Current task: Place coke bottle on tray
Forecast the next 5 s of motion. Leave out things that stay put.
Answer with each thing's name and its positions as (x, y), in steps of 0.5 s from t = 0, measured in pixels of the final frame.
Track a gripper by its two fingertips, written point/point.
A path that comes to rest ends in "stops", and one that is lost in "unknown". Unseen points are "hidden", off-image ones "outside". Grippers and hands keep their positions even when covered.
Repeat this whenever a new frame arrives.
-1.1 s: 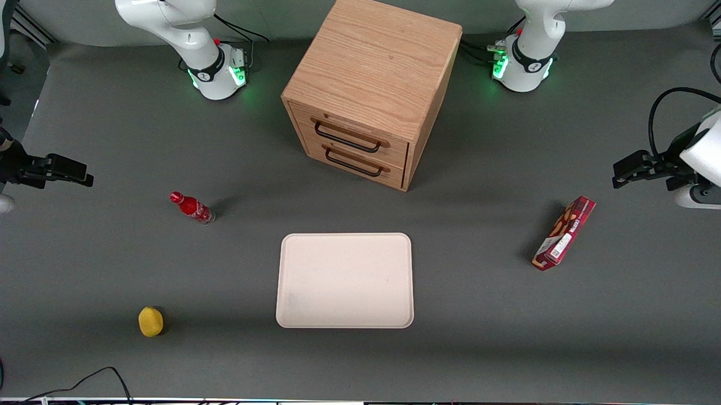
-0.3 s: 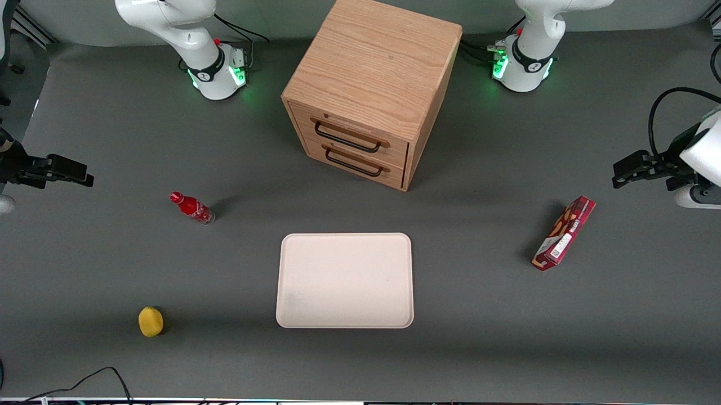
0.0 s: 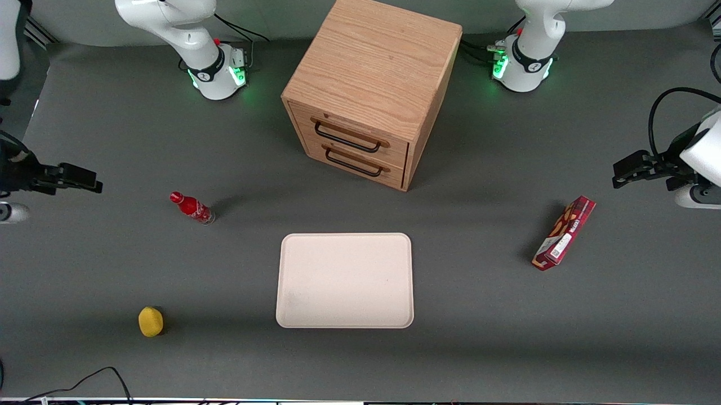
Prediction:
red coke bottle: (194, 208) (194, 208) (194, 208) (194, 208) (194, 209) (196, 211) (208, 224) (240, 253) (281, 277) (289, 288) (290, 289)
gripper: (60, 191)/(102, 189) (120, 218)/(155, 215) (157, 206)/(187, 203) (166, 193)/(186, 191) (167, 196)/(186, 195) (174, 197)/(183, 197) (180, 207)/(190, 206) (216, 243)/(228, 243) (267, 267)/(278, 267) (267, 278)/(278, 279) (252, 282)/(282, 283)

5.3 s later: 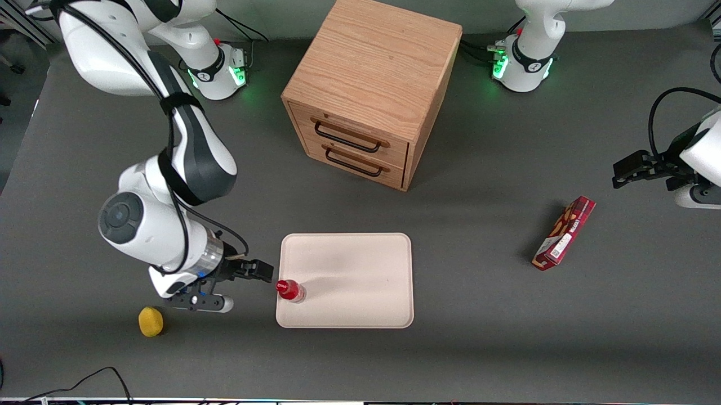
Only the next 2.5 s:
gripper: (237, 277)/(271, 279) (189, 249)/(227, 251) (117, 218)/(160, 216) (40, 184)/(85, 182) (36, 182)/(80, 181) (48, 183)/(92, 182)

